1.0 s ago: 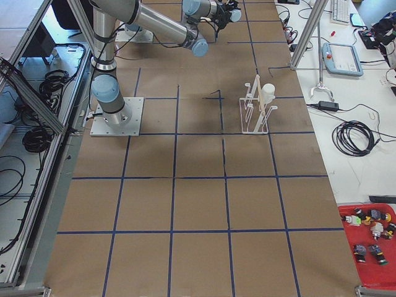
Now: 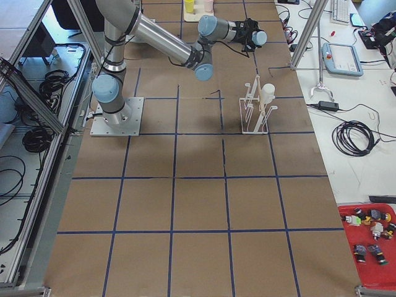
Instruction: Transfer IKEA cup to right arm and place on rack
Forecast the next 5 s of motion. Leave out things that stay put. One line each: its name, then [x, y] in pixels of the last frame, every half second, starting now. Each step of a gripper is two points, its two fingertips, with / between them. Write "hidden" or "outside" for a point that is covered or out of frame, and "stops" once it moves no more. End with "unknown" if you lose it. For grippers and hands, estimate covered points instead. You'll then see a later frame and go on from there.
light blue cup: [259, 38] [269, 59] [279, 79] [282, 90] [280, 95] [279, 101] [276, 105] [274, 108] [271, 112] stops
robot's left gripper: outside outside/[247, 0] outside outside stops
robot's right gripper: [263, 33]/[261, 47] [272, 51]/[274, 62] [285, 73]/[288, 83] [292, 91]/[295, 101] [290, 95]/[293, 105] [284, 96]/[287, 106] [283, 95]/[285, 107] [283, 91]/[286, 105] [283, 78]/[287, 92] [272, 67]/[276, 81] [249, 55]/[253, 69]

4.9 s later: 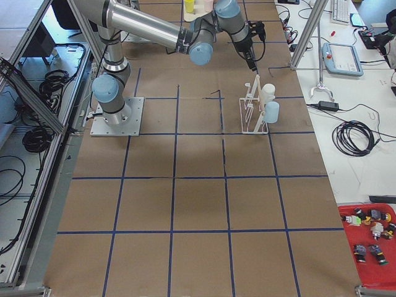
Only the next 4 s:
robot's right gripper: [252, 57]/[255, 70] [227, 48]/[229, 61] [206, 39]/[206, 51] stops

